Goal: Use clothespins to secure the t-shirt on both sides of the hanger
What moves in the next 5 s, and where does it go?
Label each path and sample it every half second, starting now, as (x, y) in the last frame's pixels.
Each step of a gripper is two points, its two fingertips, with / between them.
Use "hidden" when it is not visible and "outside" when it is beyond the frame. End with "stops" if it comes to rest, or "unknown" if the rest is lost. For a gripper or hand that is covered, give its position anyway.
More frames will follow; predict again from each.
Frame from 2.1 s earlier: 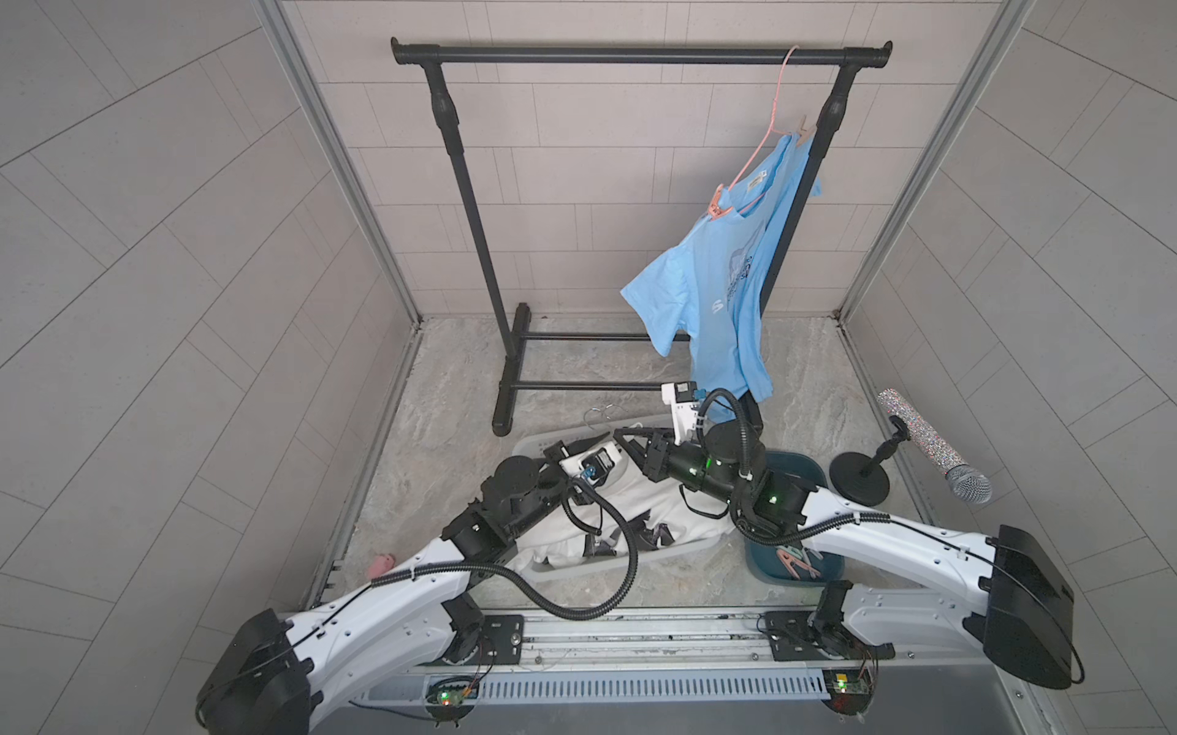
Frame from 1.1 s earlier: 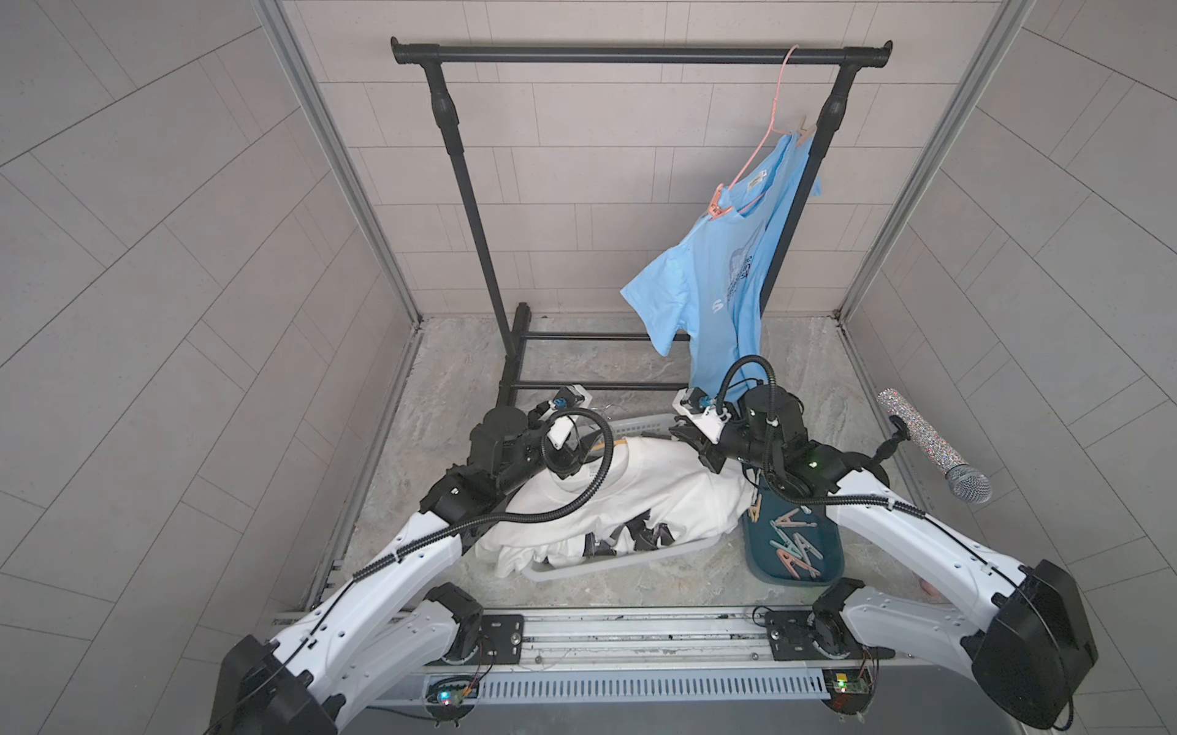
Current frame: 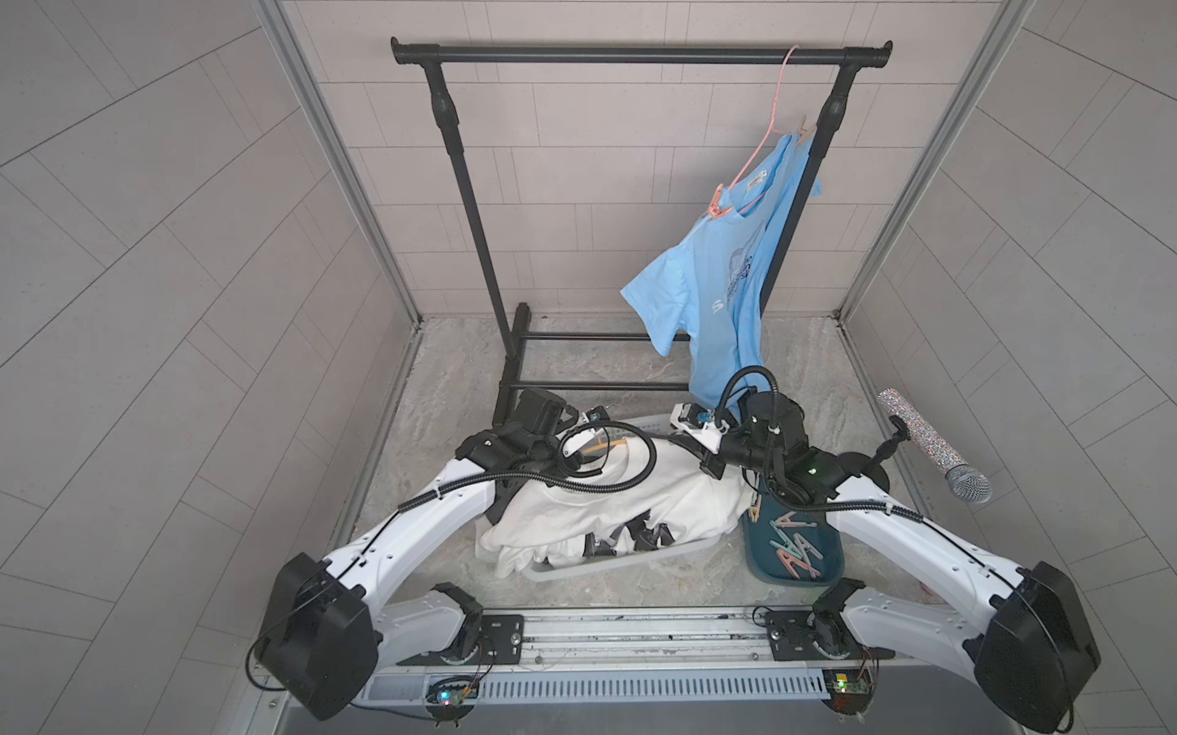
orange clothespin: (756, 507) (756, 507) (756, 507) (756, 507) (756, 507) (756, 507) (756, 507) (756, 507) (756, 507) (759, 494) (763, 478)
left gripper: (607, 448)/(601, 472) (611, 450)/(604, 474) (611, 452)/(604, 476) (610, 446)/(604, 466) (609, 438)/(605, 453) (609, 435)/(606, 448) (611, 441)/(606, 453) (606, 440)/(604, 454) (594, 418)/(600, 437) (586, 407)/(599, 428) (578, 399)/(598, 420)
right gripper: (673, 432)/(668, 439) (665, 433)/(661, 441) (664, 432)/(660, 440) (660, 427)/(656, 434) (655, 421)/(651, 429) (659, 412)/(651, 425) (707, 416)/(694, 438) (764, 449)/(755, 471) (766, 479)/(759, 497) (768, 477)/(762, 494) (770, 467)/(765, 484)

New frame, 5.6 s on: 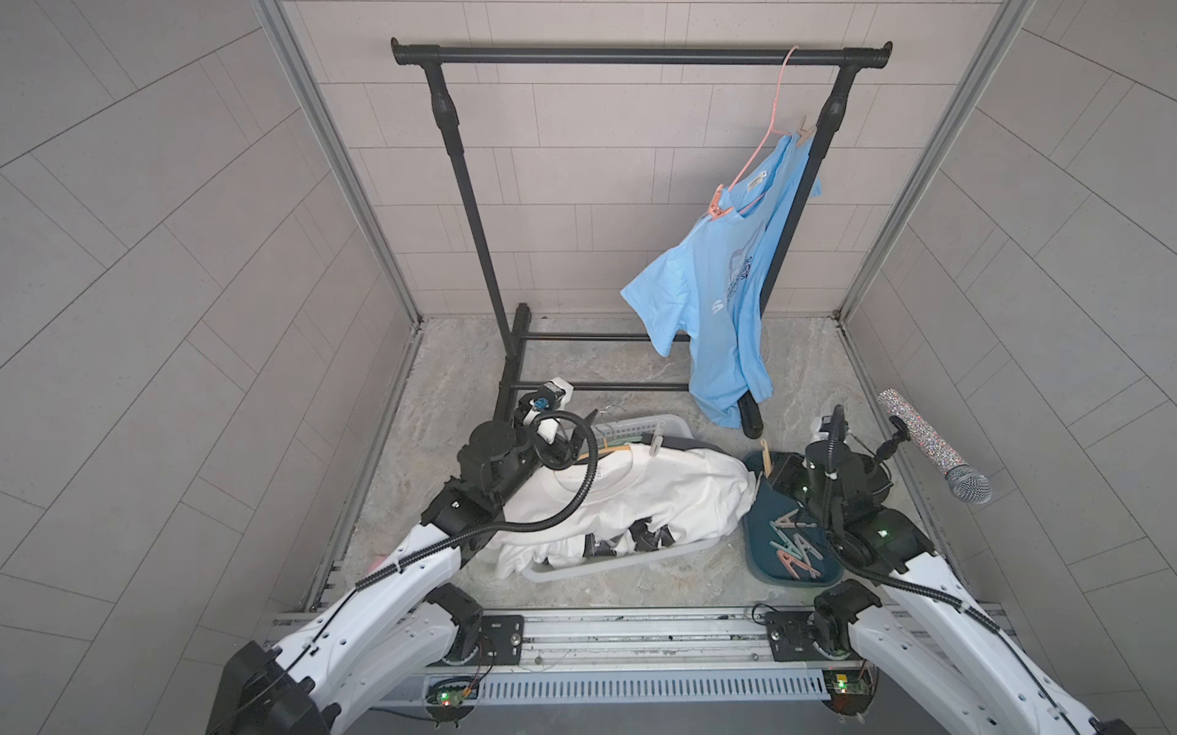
orange clothespin: (767, 459) (721, 399) (658, 396) (634, 405) (627, 405) (622, 407) (620, 409) (621, 412) (622, 413) (626, 405) (625, 396)
left gripper: (568, 390)/(598, 412) (612, 408)/(637, 432) (629, 412)/(650, 435) (623, 407)/(644, 425) (621, 407)/(637, 421) (619, 410)/(630, 422) (617, 414)/(626, 423) (616, 416)/(625, 423) (616, 417)/(623, 424) (612, 413)/(624, 425) (565, 392)/(593, 411)
right gripper: (772, 456)/(769, 472) (729, 389)/(725, 403) (665, 383)/(664, 395) (640, 392)/(640, 405) (632, 393)/(632, 406) (627, 393)/(627, 406) (645, 391)/(634, 407) (662, 397)/(635, 413) (636, 407)/(615, 423) (628, 403)/(617, 413) (623, 394)/(613, 404)

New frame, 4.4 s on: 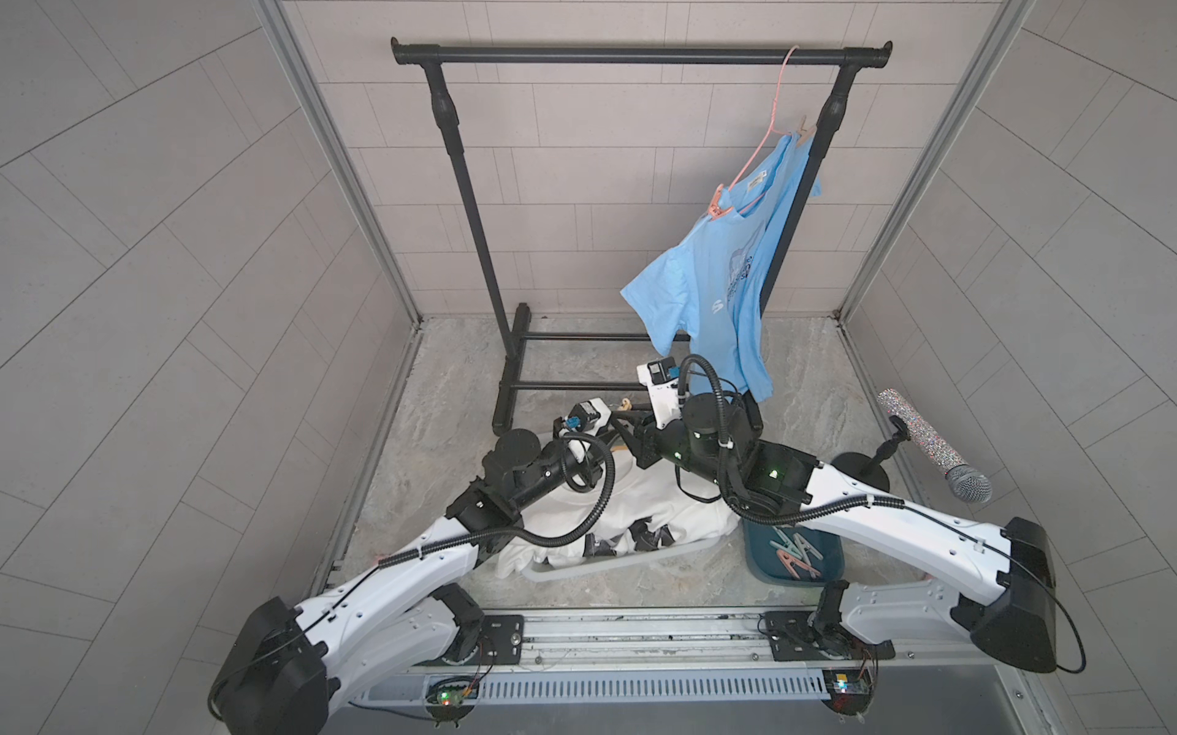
orange clothespin: (622, 412) (638, 388) (588, 419) (543, 481) (529, 483) stops
left gripper: (616, 417)/(623, 424) (600, 401)/(625, 428) (471, 369)/(504, 362) (445, 369)/(480, 360) (436, 369)/(472, 360) (436, 369)/(471, 360) (436, 369)/(473, 360) (438, 369)/(474, 360) (439, 369)/(474, 360) (448, 373)/(481, 364) (461, 371)/(491, 363)
right gripper: (625, 410)/(614, 419) (636, 386)/(625, 395) (587, 415)/(579, 430) (542, 478)/(538, 492) (529, 479)/(525, 492) (526, 478)/(523, 491) (530, 479)/(528, 492) (532, 477)/(531, 492) (537, 467)/(540, 492) (592, 398)/(577, 419) (616, 423)/(606, 434)

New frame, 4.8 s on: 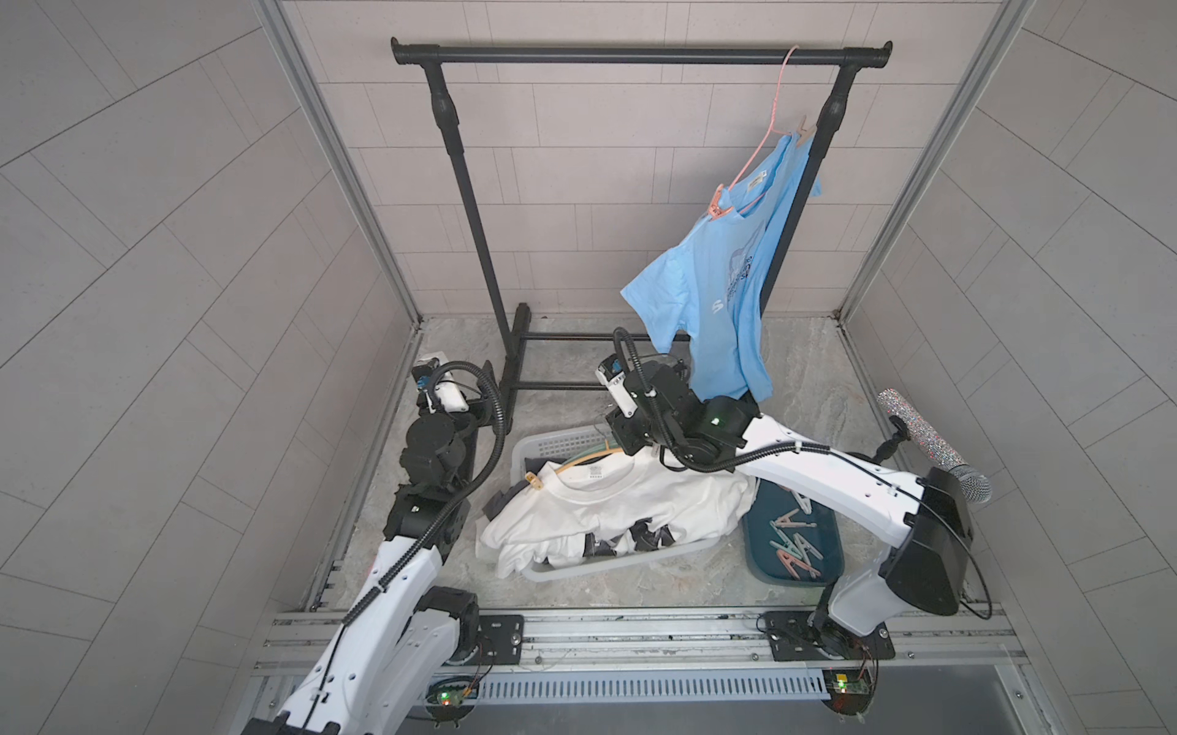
white printed t-shirt: (620, 503) (620, 503) (620, 503) (618, 498) (624, 478) (632, 464) stops
light orange hanger: (605, 454) (605, 454) (605, 454) (613, 438) (637, 400) (648, 382) (651, 375) (646, 379) (642, 379) stops
orange clothespin: (533, 481) (533, 481) (533, 481) (541, 463) (561, 408) (563, 387) (560, 382) (551, 394) (546, 398) stops
left gripper: (458, 371)/(489, 362) (467, 369)/(495, 366) (467, 369)/(495, 366) (463, 355)/(505, 359) (465, 364)/(518, 393) (484, 343)/(524, 382) (503, 331)/(529, 375) (519, 335)/(533, 379) (522, 344)/(532, 385) (522, 353)/(531, 390) (520, 365)/(529, 397)
right gripper: (622, 415)/(611, 428) (605, 437)/(596, 447) (603, 445)/(594, 454) (622, 421)/(614, 429) (650, 372)/(643, 379) (665, 351)/(658, 358) (671, 342)/(664, 349) (665, 346)/(659, 354) (660, 346)/(655, 353) stops

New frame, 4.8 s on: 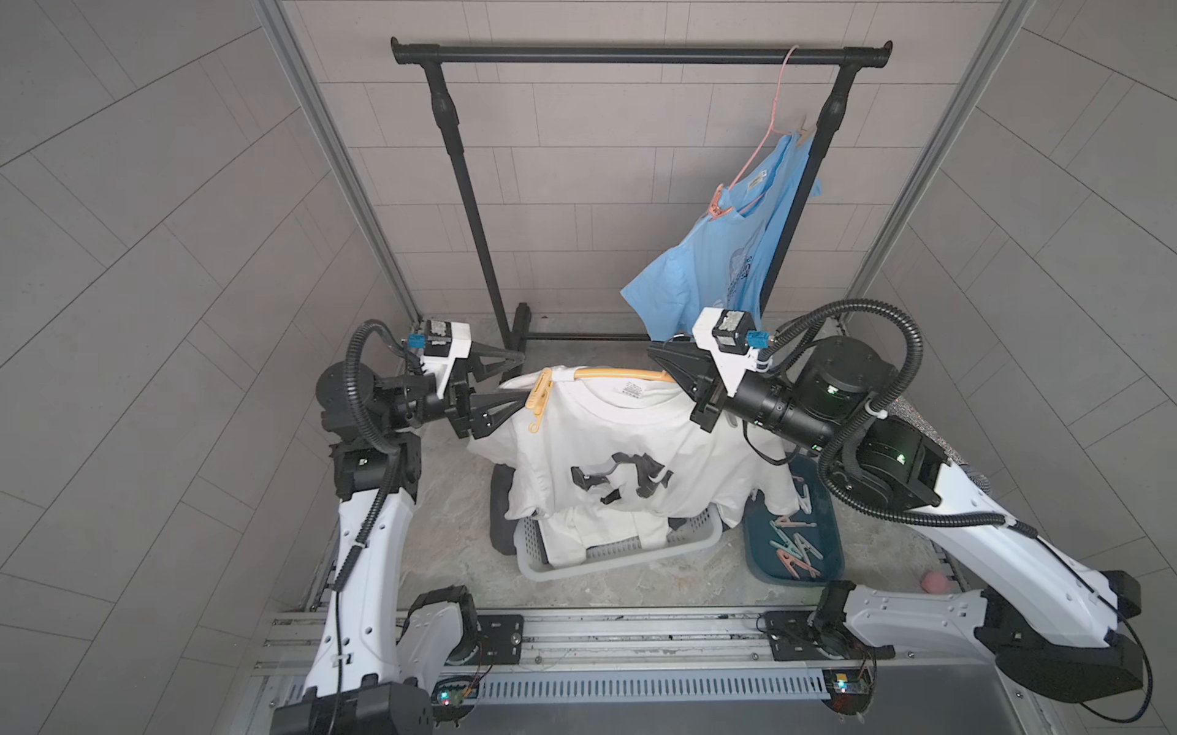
white printed t-shirt: (629, 459) (628, 458) (628, 458) (629, 457) (629, 456) (620, 433) (603, 410) (594, 384) (571, 340) (545, 324) (527, 328)
light orange hanger: (636, 375) (635, 374) (635, 372) (636, 370) (636, 368) (623, 330) (598, 297) (583, 252) (545, 171) (505, 150) (484, 174)
orange clothespin: (537, 399) (536, 401) (537, 404) (541, 410) (545, 416) (531, 405) (507, 399) (470, 393) (447, 315) (430, 295) (417, 325)
white clothespin: hidden hidden hidden hidden hidden (713, 301) (698, 272) (715, 209) (669, 125) (611, 103) (587, 122)
left gripper: (522, 358)/(530, 393) (516, 375)/(527, 402) (521, 392)/(528, 407) (531, 404)/(532, 411) (535, 409)/(535, 416) (518, 399)/(516, 408) (490, 396)/(492, 405) (446, 394)/(452, 408) (428, 326)/(437, 340) (416, 312)/(427, 322) (401, 343)/(414, 351)
right gripper: (653, 344)/(647, 351) (653, 340)/(647, 347) (654, 335)/(648, 343) (663, 327)/(649, 347) (712, 298)/(682, 338) (845, 281)/(793, 315) (857, 297)/(803, 323) (811, 329)/(759, 353) (707, 390)/(671, 427) (626, 412)/(608, 442) (590, 393)/(582, 400)

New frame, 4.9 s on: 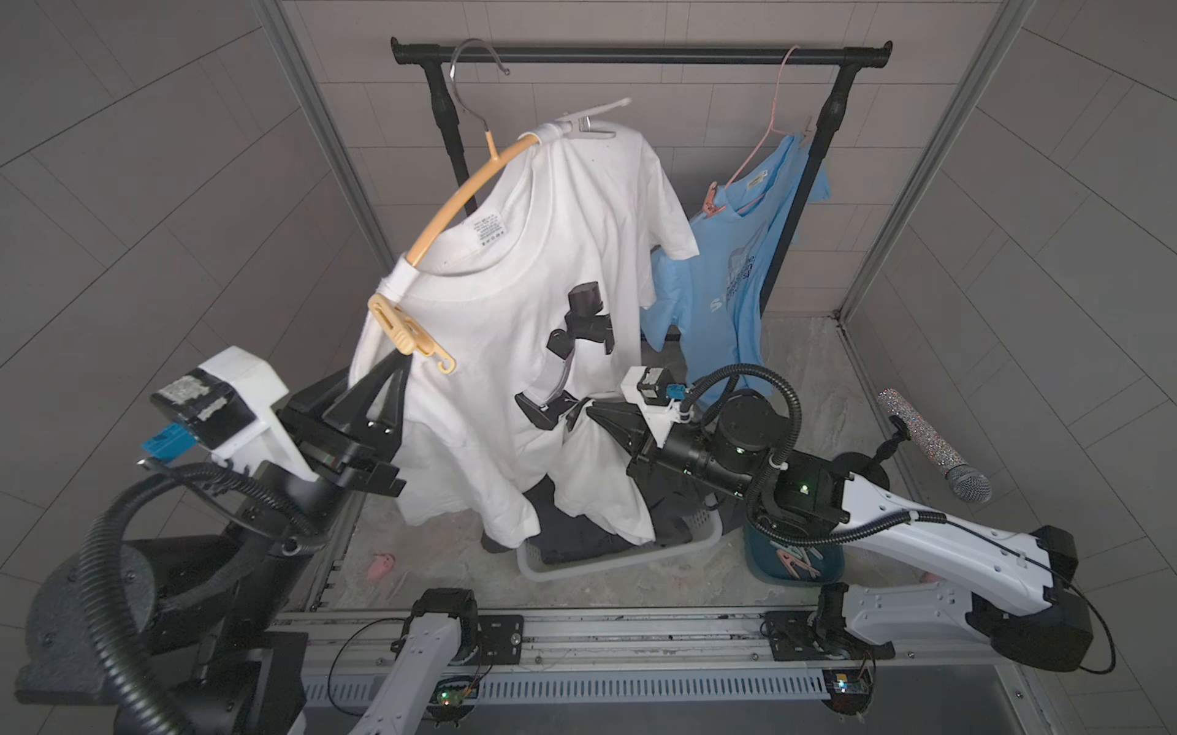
white printed t-shirt: (528, 331) (522, 315) (517, 300) (522, 265) (523, 243) (516, 233) (515, 252) stops
light orange hanger: (484, 175) (487, 171) (490, 167) (491, 133) (492, 105) (487, 94) (494, 115) stops
orange clothespin: (412, 334) (435, 288) (458, 243) (465, 197) (468, 170) (468, 156) (473, 171) (450, 179) (432, 176) stops
white clothespin: (590, 119) (571, 131) (552, 142) (546, 113) (545, 86) (536, 76) (539, 98) (536, 97) (550, 101) stops
left gripper: (397, 351)/(410, 360) (418, 309)/(429, 317) (439, 267)/(448, 273) (444, 225)/(454, 230) (446, 197)/(457, 202) (444, 182)/(455, 188) (447, 197)/(462, 201) (450, 239)/(479, 240) (482, 336)/(522, 352) (559, 433)/(572, 464) (568, 437)/(585, 448)
right gripper: (592, 401)/(585, 408) (579, 361)/(572, 369) (566, 321)/(559, 330) (560, 286)/(553, 295) (559, 273)/(551, 282) (559, 270)/(548, 279) (564, 284)/(545, 300) (611, 321)/(584, 340) (740, 371)/(708, 385) (771, 455)/(764, 478) (761, 475)/(754, 495)

